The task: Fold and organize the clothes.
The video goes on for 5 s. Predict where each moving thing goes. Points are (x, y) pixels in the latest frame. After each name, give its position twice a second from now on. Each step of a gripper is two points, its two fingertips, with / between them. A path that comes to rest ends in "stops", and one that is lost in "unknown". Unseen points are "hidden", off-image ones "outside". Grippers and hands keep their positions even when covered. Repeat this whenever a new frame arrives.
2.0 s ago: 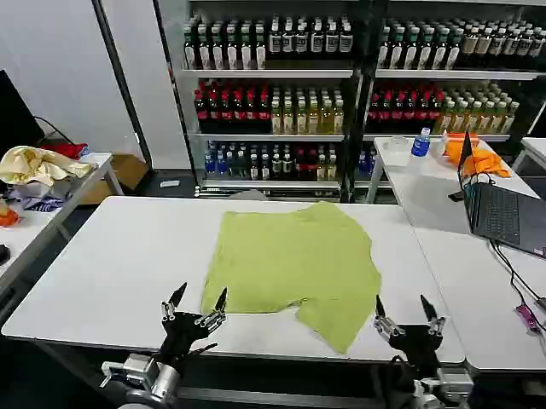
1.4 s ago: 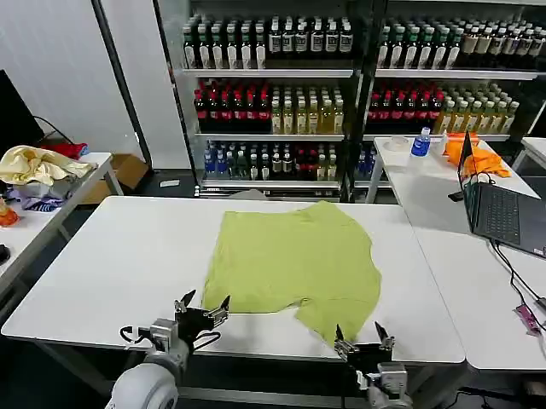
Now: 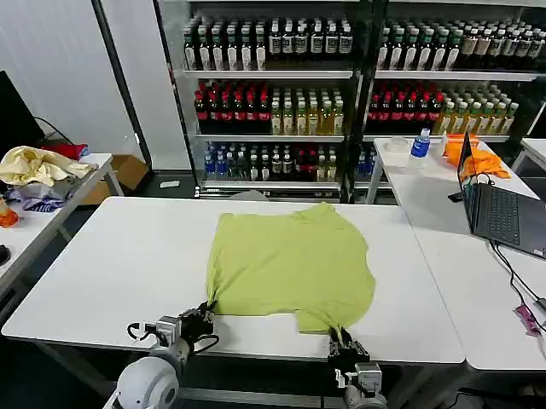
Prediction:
lime green T-shirt: (292, 266) (292, 275) (293, 276) (291, 270) (290, 266) (290, 266) (290, 267) (289, 267) (288, 270) (290, 290) (284, 296)
robot's left gripper: (213, 303)/(214, 303) (209, 303)/(209, 303) (210, 301)/(211, 301) (217, 285)/(218, 285) (206, 280)/(232, 288) (200, 279)/(226, 286) (205, 290)/(219, 293) (210, 292)/(210, 292) (210, 294)/(210, 295) (190, 306)/(217, 311) (167, 297)/(198, 303)
robot's right gripper: (339, 339)/(339, 339) (355, 335)/(355, 335) (371, 309)/(371, 309) (362, 282)/(362, 282) (341, 286)/(369, 278) (347, 287)/(376, 280) (376, 293)/(384, 292) (372, 301)/(372, 301) (370, 307)/(370, 307) (364, 329)/(396, 325) (376, 306)/(409, 302)

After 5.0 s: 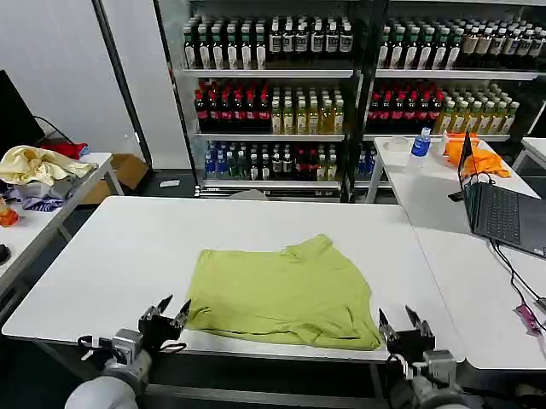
lime green T-shirt: (284, 296) (282, 296) (280, 296) (279, 296) (278, 296) (276, 293) (276, 293) (277, 303) (280, 307) stops
robot's left gripper: (167, 297)/(198, 303) (166, 268)/(194, 273) (185, 245)/(210, 249) (207, 249)/(208, 249) (208, 252)/(209, 253) (204, 247)/(204, 247) (202, 245)/(202, 245) (201, 266)/(202, 266) (189, 283)/(214, 289) (186, 276)/(212, 280) (186, 286)/(214, 287)
robot's right gripper: (376, 306)/(409, 302) (349, 255)/(377, 252) (329, 229)/(354, 226) (327, 236)/(329, 236) (323, 243)/(323, 243) (324, 235)/(324, 235) (334, 232)/(334, 232) (343, 257)/(343, 257) (331, 279)/(359, 275) (339, 285)/(368, 281) (354, 307)/(385, 304)

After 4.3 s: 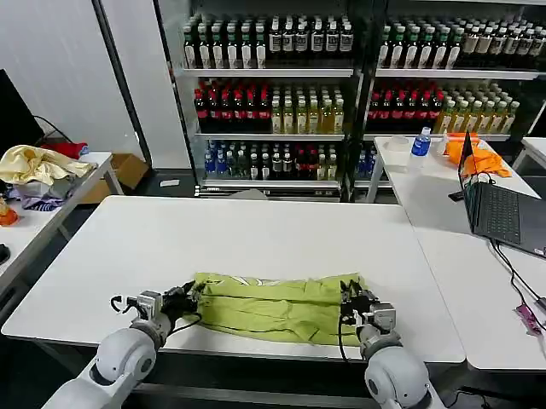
lime green T-shirt: (282, 308) (282, 308) (282, 308) (281, 308) (265, 304) (221, 293) (236, 294) (247, 296) stops
robot's left gripper: (188, 280)/(214, 286) (182, 280)/(210, 282) (203, 290)/(203, 290) (203, 294)/(203, 294) (190, 284)/(191, 284) (136, 259)/(136, 259) (183, 255)/(183, 255) (236, 260)/(237, 260) (257, 276)/(277, 266) (241, 275)/(260, 264) (196, 280)/(217, 271)
robot's right gripper: (333, 283)/(361, 280) (349, 299)/(380, 296) (359, 313)/(391, 311) (358, 322)/(391, 321) (363, 319)/(396, 319) (362, 318)/(395, 318) (361, 319)/(395, 319) (362, 315)/(396, 316) stops

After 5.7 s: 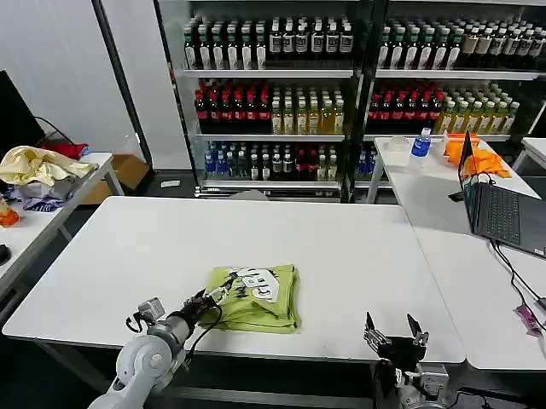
lime green T-shirt: (251, 299) (253, 299) (255, 298) (220, 286) (131, 242) (168, 268) (208, 272) (251, 263) (270, 273) stops
robot's left gripper: (211, 289)/(231, 281) (226, 285)/(226, 285) (227, 285)/(227, 284) (216, 275)/(216, 275) (124, 218)/(124, 217) (172, 258)/(173, 258) (244, 272)/(244, 272) (276, 250)/(301, 259) (272, 231)/(298, 233) (192, 239)/(218, 236) (167, 251)/(195, 248)
robot's right gripper: (370, 312)/(403, 313) (371, 312)/(405, 313) (373, 312)/(408, 314) (378, 310)/(412, 311) (380, 303)/(416, 305) (387, 306)/(423, 308) (393, 308)/(430, 310) (393, 305)/(430, 307) (386, 301)/(422, 302) (351, 283)/(381, 286) (313, 256)/(338, 264)

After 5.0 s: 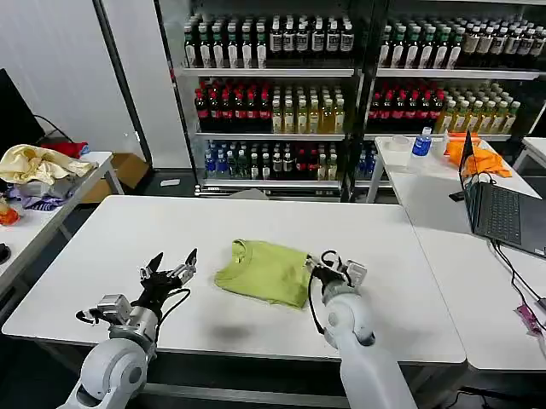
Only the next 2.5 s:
robot's right gripper: (313, 256)/(338, 264) (308, 257)/(308, 257) (296, 248)/(319, 256) (319, 234)/(345, 235) (348, 256)/(379, 254) (369, 263)/(405, 261)

